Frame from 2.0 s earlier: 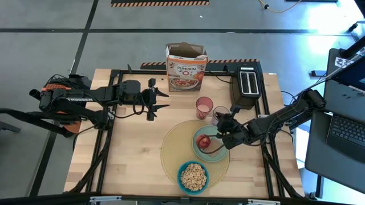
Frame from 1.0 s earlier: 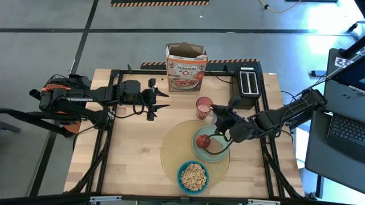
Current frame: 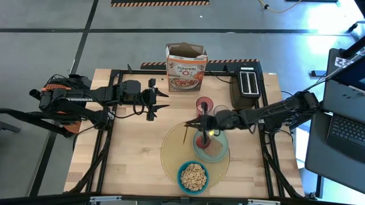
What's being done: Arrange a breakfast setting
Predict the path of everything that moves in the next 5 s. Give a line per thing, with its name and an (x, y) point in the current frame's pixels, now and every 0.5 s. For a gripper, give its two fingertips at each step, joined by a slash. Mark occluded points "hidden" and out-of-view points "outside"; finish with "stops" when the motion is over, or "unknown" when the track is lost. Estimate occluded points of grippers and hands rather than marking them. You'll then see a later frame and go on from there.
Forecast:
robot's left gripper: (170, 97)/(170, 105) (170, 96)/(170, 104) (170, 96)/(170, 103) (171, 100)/(170, 108) (174, 120)/(173, 127) (180, 130)/(178, 136) (187, 130)/(186, 136) (187, 131)/(186, 134) stops
robot's right gripper: (185, 123)/(185, 123) (186, 124)/(186, 124) (183, 128)/(183, 128) (183, 129)/(183, 129) (183, 128)/(183, 128) (182, 128)/(182, 128) (182, 127)/(182, 127) (182, 126)/(182, 126) (182, 127)/(182, 126) (182, 128)/(182, 128) (182, 131)/(182, 125)

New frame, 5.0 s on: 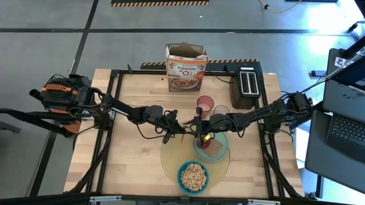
gold spoon: (184, 131) (184, 133) (188, 129) (187, 129) (187, 129) (184, 127) (184, 135) (184, 138) (186, 140) (188, 140) (189, 141)
robot's left gripper: (186, 133)/(186, 133) (186, 134)/(186, 134) (190, 126)/(190, 126) (191, 128)/(191, 128) (189, 128)/(189, 128) (186, 126)/(186, 126) (186, 137)/(186, 137) (188, 139)/(188, 139) (187, 141)/(187, 141) (190, 142)/(190, 142) (190, 145)/(190, 145)
robot's right gripper: (182, 131)/(182, 125) (189, 126)/(190, 116) (199, 122)/(203, 112) (203, 117)/(208, 108) (204, 114)/(209, 106) (205, 114)/(210, 105) (205, 111)/(210, 103) (206, 110)/(211, 102) stops

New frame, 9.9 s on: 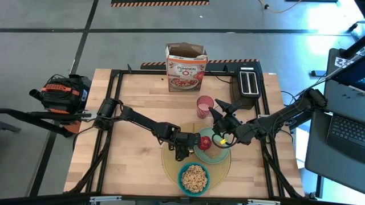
gold spoon: (191, 140) (191, 139) (191, 139) (191, 139) (189, 139) (187, 139) (185, 140) stops
red apple: (204, 143) (204, 143) (204, 143) (204, 143) (201, 142) (199, 142) (197, 141) stops
slice of brown toast: (213, 149) (213, 149) (213, 149) (213, 149) (211, 147) (209, 146) (207, 145) (207, 145) (207, 145) (207, 146) (207, 149)
robot's left gripper: (194, 145)/(191, 146) (191, 141)/(189, 143) (197, 127)/(195, 129) (198, 130)/(196, 132) (193, 131)/(190, 132) (189, 131)/(186, 132) (185, 133)/(182, 135) (186, 131)/(184, 133) (188, 129)/(185, 131) (188, 130)/(186, 132) (186, 136)/(183, 137)
robot's right gripper: (210, 107)/(215, 99) (201, 116)/(204, 107) (201, 114)/(203, 105) (201, 114)/(204, 105) (202, 114)/(204, 106) (202, 114)/(204, 106) (204, 119)/(205, 109) (218, 163)/(214, 153) (215, 172)/(213, 169) stops

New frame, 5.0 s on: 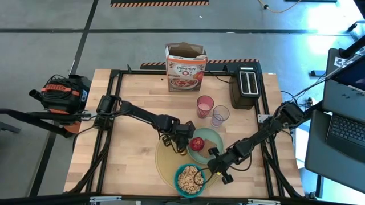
gold spoon: (184, 141) (183, 141) (179, 141) (173, 140) (170, 140) (170, 140) (170, 140) (170, 140) (170, 140) (170, 140) (170, 144)
robot's left gripper: (186, 136)/(183, 137) (187, 137)/(186, 138) (181, 137)/(180, 137) (178, 131)/(178, 131) (172, 131)/(171, 131) (175, 140)/(171, 141) (174, 143)/(170, 143) (174, 145)/(171, 145) (173, 145)/(173, 145) (172, 140)/(172, 140) (171, 144)/(171, 144)

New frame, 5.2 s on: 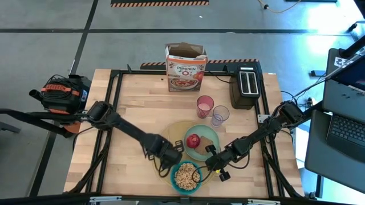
gold spoon: (170, 146) (164, 161) (163, 167) (166, 168) stops
robot's left gripper: (171, 151)/(171, 151) (162, 166)/(162, 166) (163, 174)/(163, 174) (169, 175)/(169, 175) (169, 176)/(169, 176) (170, 176)/(169, 176) (170, 175)/(169, 175) (170, 171)/(168, 171) (165, 165)/(163, 166) (177, 152)/(176, 154) (145, 116)/(144, 118)
robot's right gripper: (210, 167)/(209, 167) (207, 164)/(207, 164) (206, 165)/(206, 165) (208, 165)/(208, 164) (209, 165)/(209, 165) (208, 162)/(208, 161) (208, 161)/(208, 161) (208, 161)/(208, 161) (204, 159)/(204, 158) (206, 147)/(206, 147) (254, 121)/(254, 121)

